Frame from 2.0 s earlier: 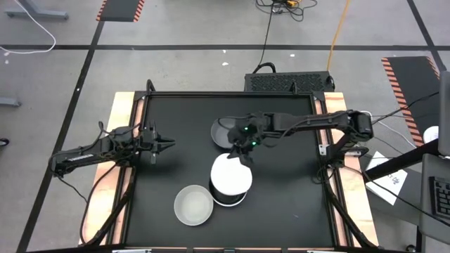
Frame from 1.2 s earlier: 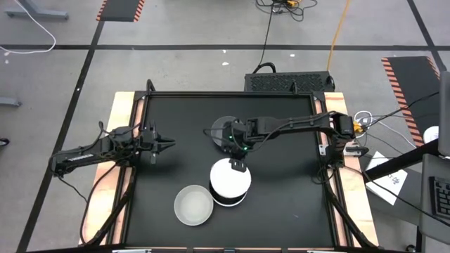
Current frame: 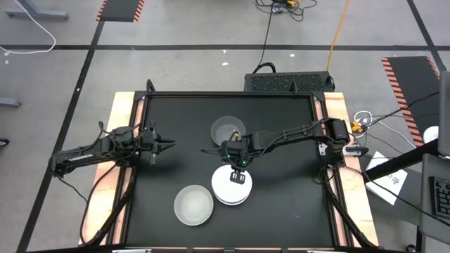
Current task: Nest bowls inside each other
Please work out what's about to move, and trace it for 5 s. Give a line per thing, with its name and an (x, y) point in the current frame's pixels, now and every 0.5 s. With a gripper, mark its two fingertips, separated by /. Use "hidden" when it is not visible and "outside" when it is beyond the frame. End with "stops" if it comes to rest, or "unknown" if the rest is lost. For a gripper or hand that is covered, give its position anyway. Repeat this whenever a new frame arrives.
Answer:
white bowl with black exterior: (231, 183) (233, 181) (234, 179) (234, 182) (234, 181) (235, 178) (236, 174) (236, 175) (236, 177) (237, 176) (237, 172)
white-rimmed bowl: (231, 186) (232, 183) (233, 181) (233, 184) (233, 183) (234, 180) (235, 176) (235, 177) (236, 179) (237, 178) (236, 174)
right gripper: (231, 167)/(231, 164) (232, 165)/(232, 162) (233, 163)/(233, 160) (233, 166)/(233, 162) (233, 165)/(233, 161) (233, 162)/(233, 158) (233, 159)/(233, 155) (233, 160)/(233, 156) (232, 162)/(232, 158) (233, 161)/(233, 157) (233, 157)/(233, 154)

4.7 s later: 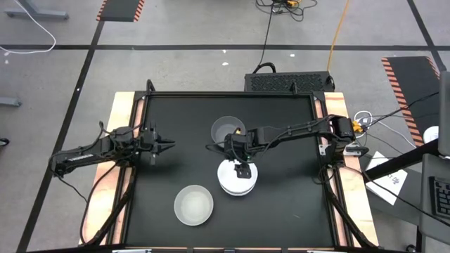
right gripper: (233, 160)/(233, 156) (233, 156)/(233, 153) (232, 157)/(232, 153) (231, 161)/(231, 157) (230, 163)/(230, 159) (230, 163)/(230, 159) (230, 164)/(230, 159) (230, 166)/(230, 157) (235, 162)/(235, 156) (255, 153)/(255, 149) (268, 149)/(268, 147)

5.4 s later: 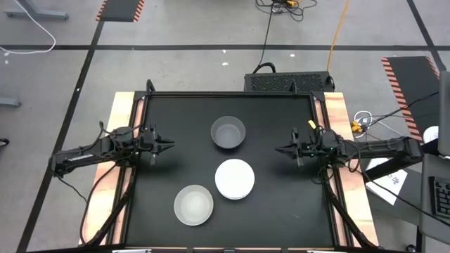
left gripper: (175, 145)/(175, 141) (175, 145)/(175, 141) (174, 148)/(175, 145) (175, 159)/(176, 155) (181, 171)/(182, 168) (182, 185)/(184, 181) (187, 191)/(189, 182) (188, 192)/(189, 180) (187, 193)/(187, 181) (187, 193)/(186, 183) (188, 190)/(188, 185)

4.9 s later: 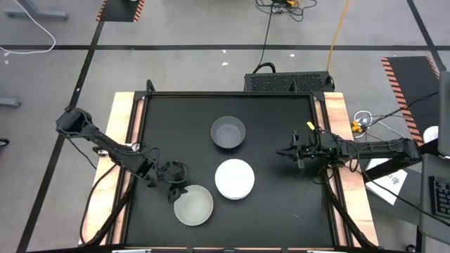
beige bowl: (193, 205) (191, 203) (188, 199) (189, 191) (189, 176) (188, 175) (200, 172) (211, 169) (225, 169) (230, 171) (228, 172)
left gripper: (188, 191)/(188, 185) (187, 187)/(187, 184) (188, 182)/(188, 179) (188, 172)/(187, 169) (186, 157)/(185, 154) (185, 156)/(184, 153) (198, 153)/(197, 150) (211, 149)/(210, 146) (227, 150)/(227, 147) (233, 154)/(233, 151) (231, 156)/(231, 153)

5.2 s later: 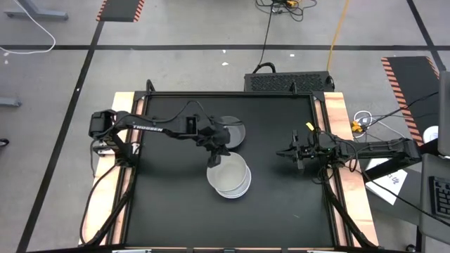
left gripper: (231, 155)/(231, 153) (233, 158)/(233, 155) (231, 161)/(231, 157) (232, 164)/(232, 157) (232, 155)/(232, 148) (217, 141)/(217, 137) (191, 135)/(191, 133) (183, 130)/(182, 128) (181, 129)/(180, 126) (179, 127)/(178, 125) (178, 132)/(177, 130)

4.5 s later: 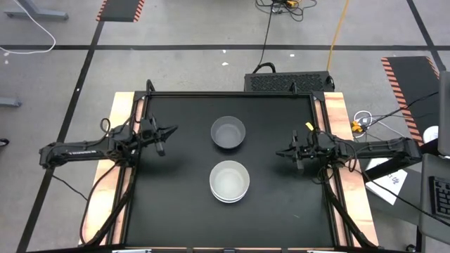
left gripper: (179, 127)/(178, 125) (178, 132)/(177, 130) (177, 137)/(177, 135) (178, 138)/(178, 136) stops
right gripper: (275, 154)/(275, 152) (275, 154)/(275, 152) (275, 154)/(275, 152) (273, 149)/(273, 147) (267, 140)/(267, 138) (258, 129)/(258, 127) (249, 118)/(249, 116) (243, 116)/(242, 114) (242, 119)/(240, 115) stops

